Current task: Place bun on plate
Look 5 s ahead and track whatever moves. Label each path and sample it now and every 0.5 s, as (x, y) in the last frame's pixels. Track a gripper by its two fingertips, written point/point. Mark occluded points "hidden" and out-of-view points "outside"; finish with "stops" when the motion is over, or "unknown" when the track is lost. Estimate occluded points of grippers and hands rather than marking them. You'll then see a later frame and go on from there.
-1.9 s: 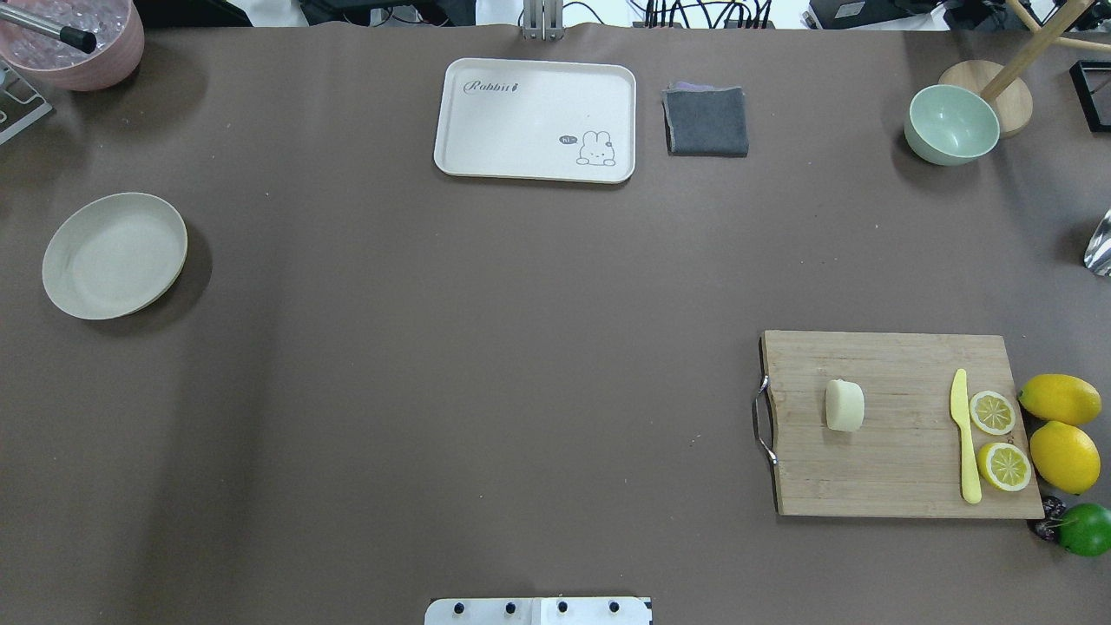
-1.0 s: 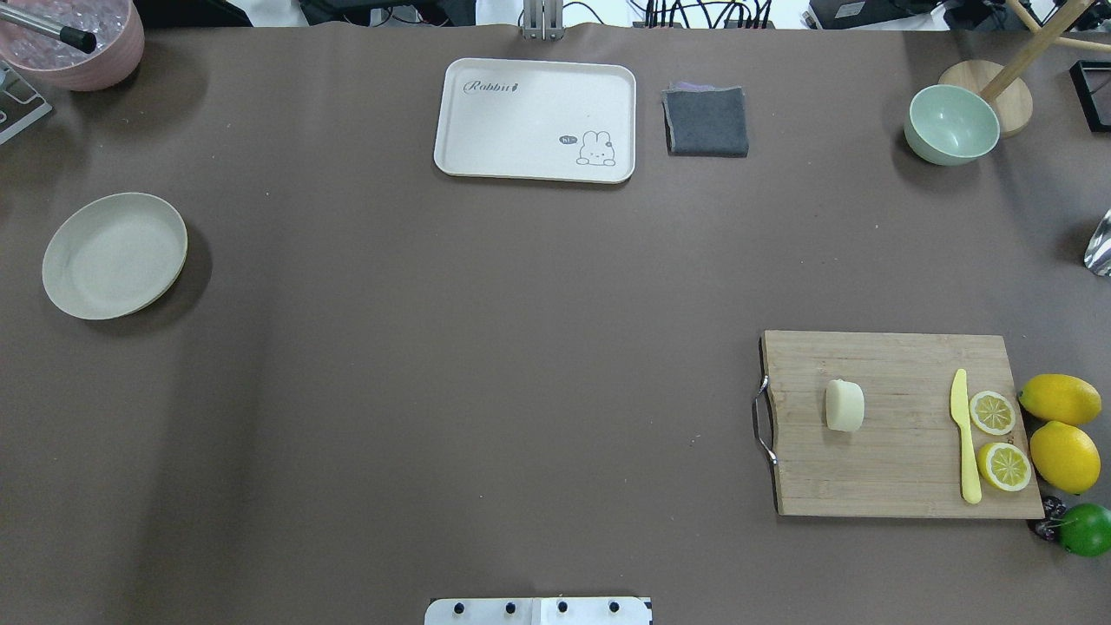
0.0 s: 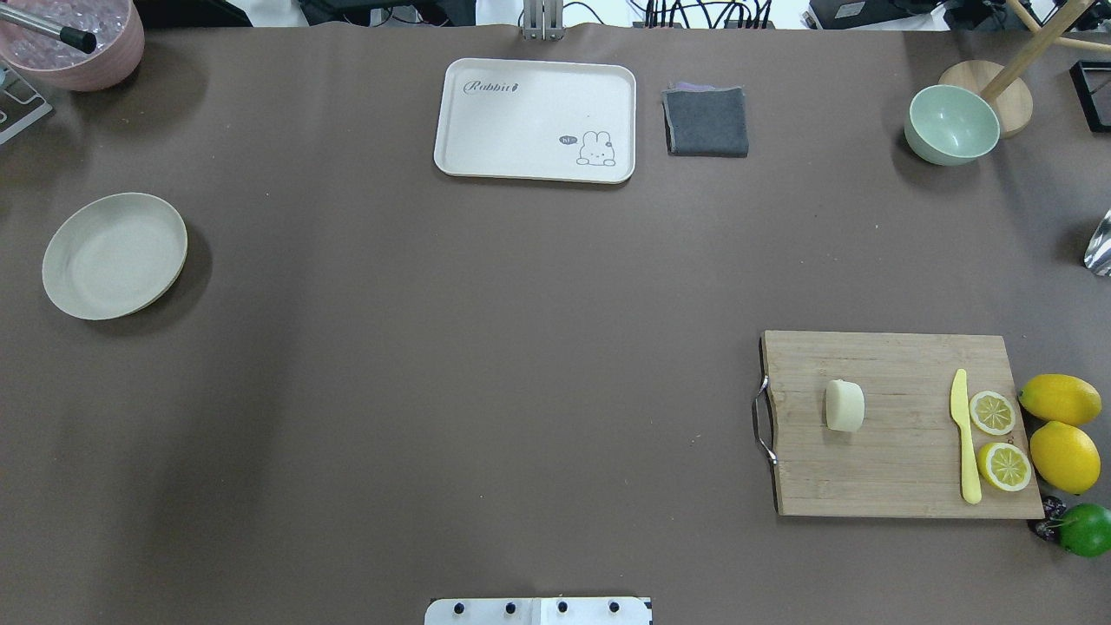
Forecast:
round cream plate: (115, 255) (115, 255) (115, 255) (115, 255) (115, 255) (125, 262) (174, 241) (311, 241) (463, 291) (543, 332) (545, 340)
robot's left gripper: outside outside outside/(22, 258) (13, 267)/(67, 272) (38, 272)/(88, 278) (57, 277)/(83, 279) (98, 244)/(101, 243) (254, 254)/(256, 253) (430, 321)/(432, 319) (478, 355)/(481, 354) (478, 359)/(481, 358)
robot's right gripper: outside outside outside outside outside outside outside (979, 289)/(1030, 281) (854, 359)/(908, 351) (829, 402)/(884, 393) (824, 410)/(875, 404)

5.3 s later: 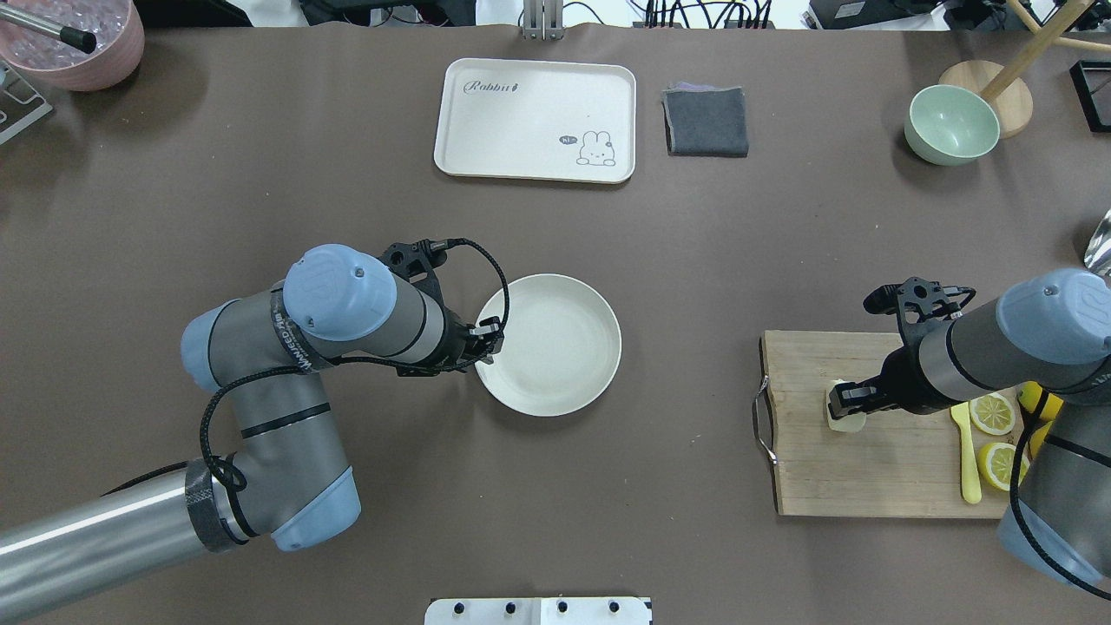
small white bun: (844, 404) (814, 384) (665, 346) (563, 344) (548, 353) stops
robot's left gripper: (473, 361)/(483, 358) (426, 353)/(484, 332) (275, 336)/(336, 327) (184, 323)/(247, 320) (179, 321)/(242, 318) (180, 321)/(242, 318) (177, 318)/(240, 315) (46, 273)/(108, 280) outside outside outside
robot's right gripper: (830, 411)/(863, 407) (792, 388)/(813, 385) (640, 340)/(664, 337) (535, 350)/(561, 346) (535, 362)/(561, 358) (543, 361)/(574, 357) (539, 340)/(603, 332) (743, 262)/(806, 251) (1052, 247)/(1105, 217) outside outside

